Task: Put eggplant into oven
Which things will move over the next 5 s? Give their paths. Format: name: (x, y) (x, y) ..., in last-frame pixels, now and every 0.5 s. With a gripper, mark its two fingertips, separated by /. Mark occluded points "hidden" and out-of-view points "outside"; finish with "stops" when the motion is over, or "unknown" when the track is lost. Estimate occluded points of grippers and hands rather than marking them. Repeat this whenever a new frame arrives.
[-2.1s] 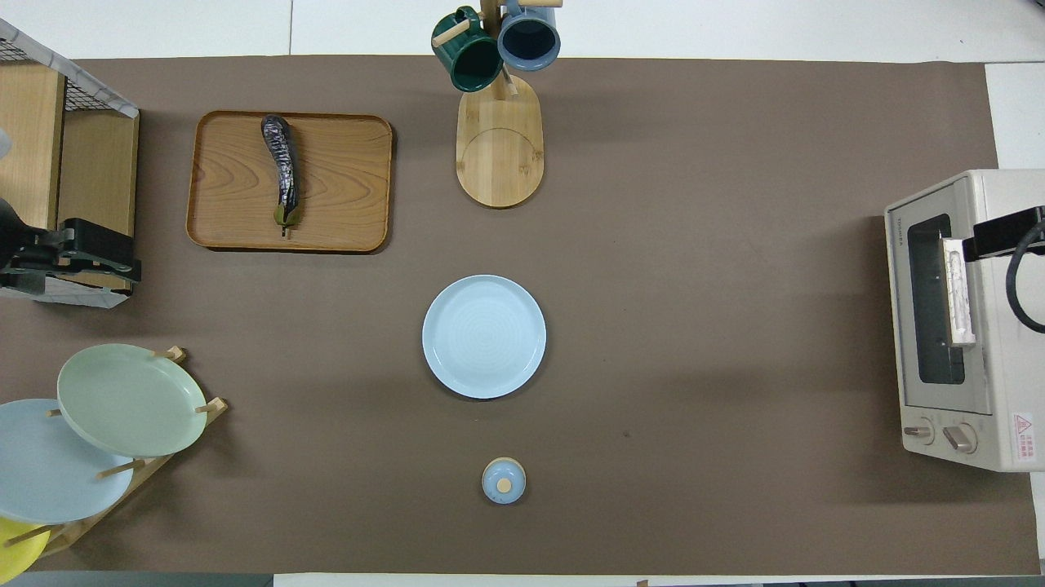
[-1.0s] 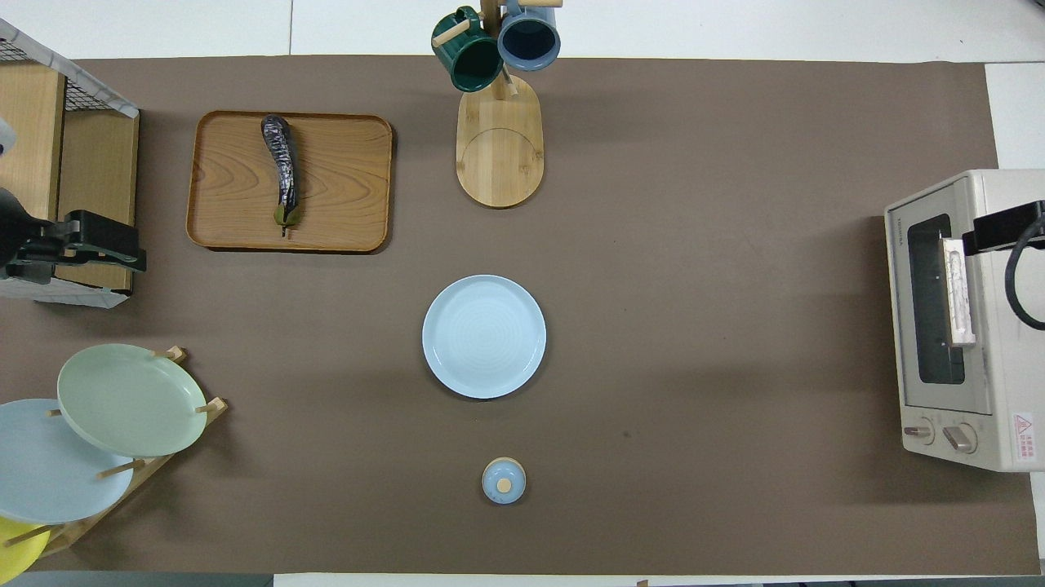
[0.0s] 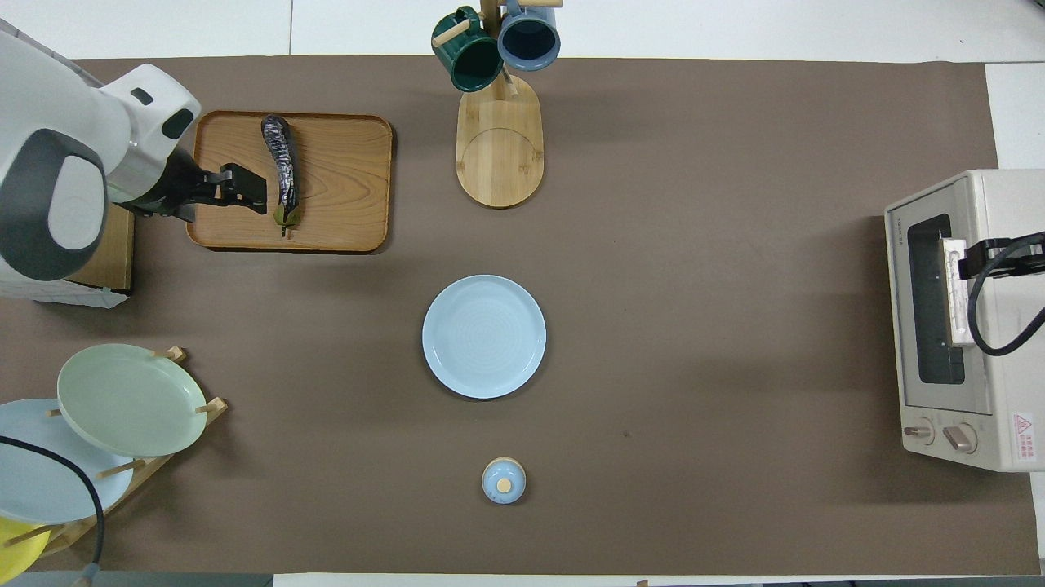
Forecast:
dark purple eggplant: (282, 171) (282, 171) (282, 171) (282, 171) (283, 171) (302, 186) (352, 227) (485, 333) (498, 357) (483, 336) (475, 324)
oven door with glass window: (937, 297) (937, 297) (937, 297) (936, 297) (924, 297) (894, 298) (864, 302) (846, 305) stops
robot's left gripper: (257, 203)/(190, 211) (306, 197)/(248, 203) (313, 188)/(258, 194) (311, 190)/(264, 191) (296, 190)/(280, 190) (292, 194)/(276, 194) (367, 246)/(348, 249) (503, 347)/(486, 348) (516, 375)/(500, 375) (499, 354)/(482, 354) (489, 342)/(472, 343)
robot's right gripper: (996, 266)/(962, 267) (997, 292)/(996, 292) (975, 282)/(974, 282) (946, 284)/(945, 284) (927, 286)/(926, 286) (862, 287)/(861, 288) (818, 280)/(817, 280) (776, 285)/(775, 285) (737, 259)/(723, 258) (731, 260)/(702, 256) (747, 254)/(692, 250)

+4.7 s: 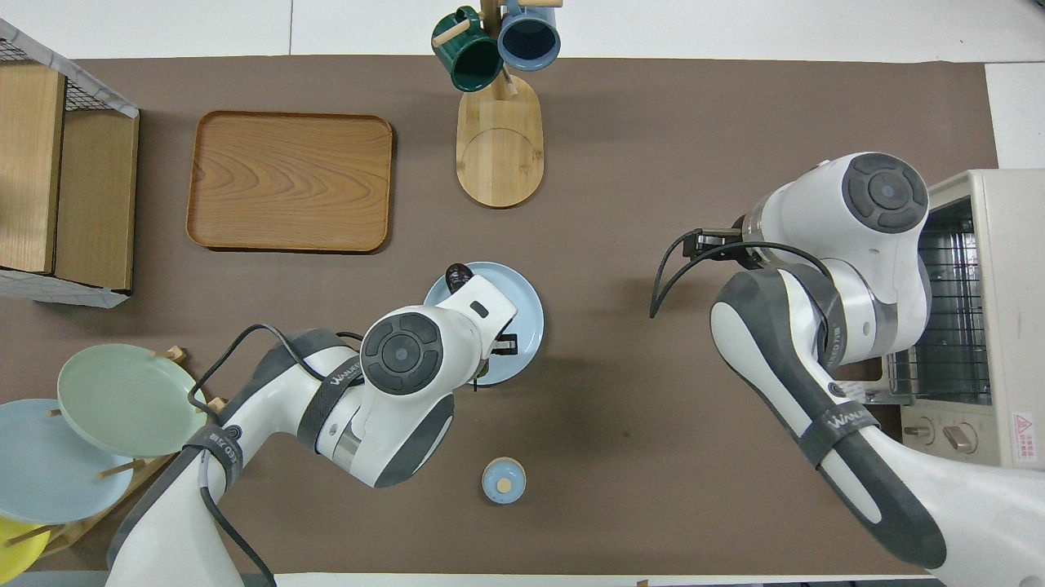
dark purple eggplant: (475, 324) (475, 324) (475, 324) (475, 324) hidden (476, 324) (504, 316) (532, 307) (571, 297) (789, 273) hidden
light blue plate: (482, 323) (482, 323) (482, 323) (482, 323) (482, 323) (482, 323) (511, 313) (540, 304) (579, 294) (789, 282) (868, 319)
robot's left gripper: (487, 341)/(471, 342) (489, 341)/(471, 342) (465, 306)/(404, 313) (265, 226)/(191, 236) (161, 261)/(76, 269) (183, 295)/(99, 299) (170, 275)/(83, 279) (180, 270)/(94, 273) (174, 276)/(86, 278) (169, 279)/(81, 282) (165, 279)/(77, 283)
robot's right gripper: (741, 258)/(695, 254) (749, 248)/(692, 244) (750, 245)/(690, 242) (643, 243)/(576, 245) (491, 281)/(426, 281) (435, 316)/(375, 324) (439, 315)/(401, 321) (427, 325)/(421, 326) (519, 303)/(517, 304) (712, 283)/(709, 283) (793, 314)/(791, 315)

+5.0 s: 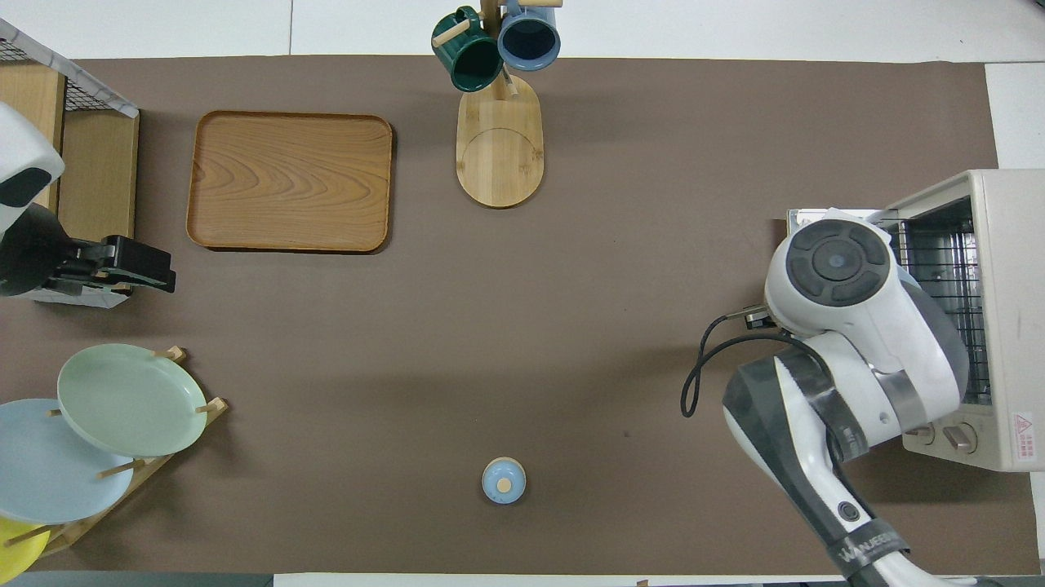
light blue plate: (867, 320) (888, 316) (909, 312) (929, 308) hidden (936, 311) (936, 311) (936, 311) (936, 311) hidden (981, 311)
oven door with glass window: (846, 305) (846, 305) (846, 305) (846, 305) (846, 305) (846, 305) (847, 305) (848, 305) (869, 302) (923, 297) (937, 297)
robot's right gripper: (790, 315)/(788, 315) (860, 317)/(858, 318) (882, 319)/(880, 320) (895, 314)/(868, 321) (849, 291)/(823, 297) (775, 290)/(774, 290) (764, 298)/(763, 298) (779, 301)/(778, 301) (795, 297)/(794, 297) (931, 287)/(930, 288) (982, 294)/(966, 298)

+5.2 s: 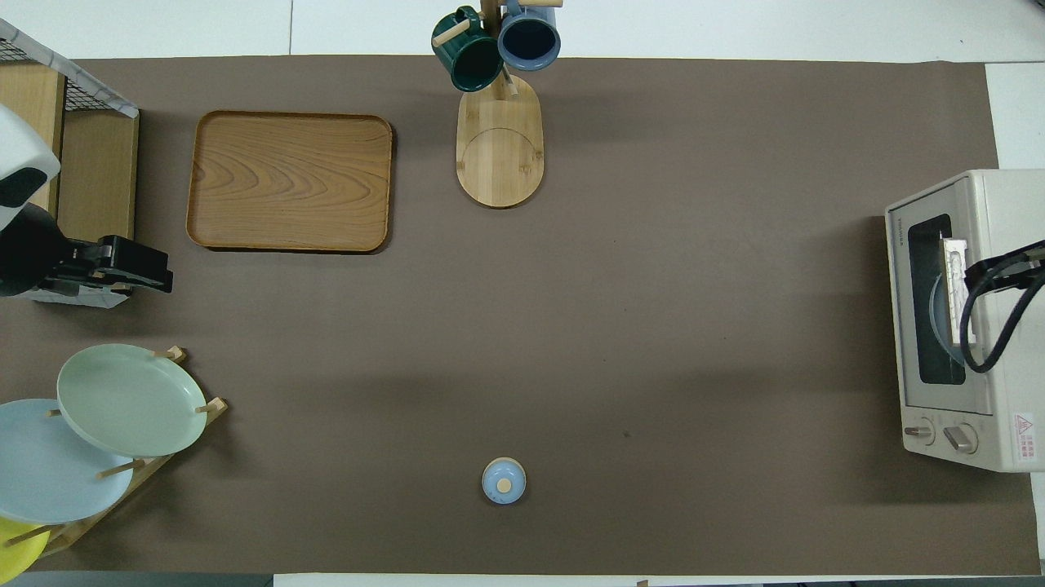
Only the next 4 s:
robot's right gripper: (1015, 275)/(973, 286) outside/(971, 268) outside/(979, 268) outside/(1001, 273) outside/(1002, 264) outside/(970, 259) stops

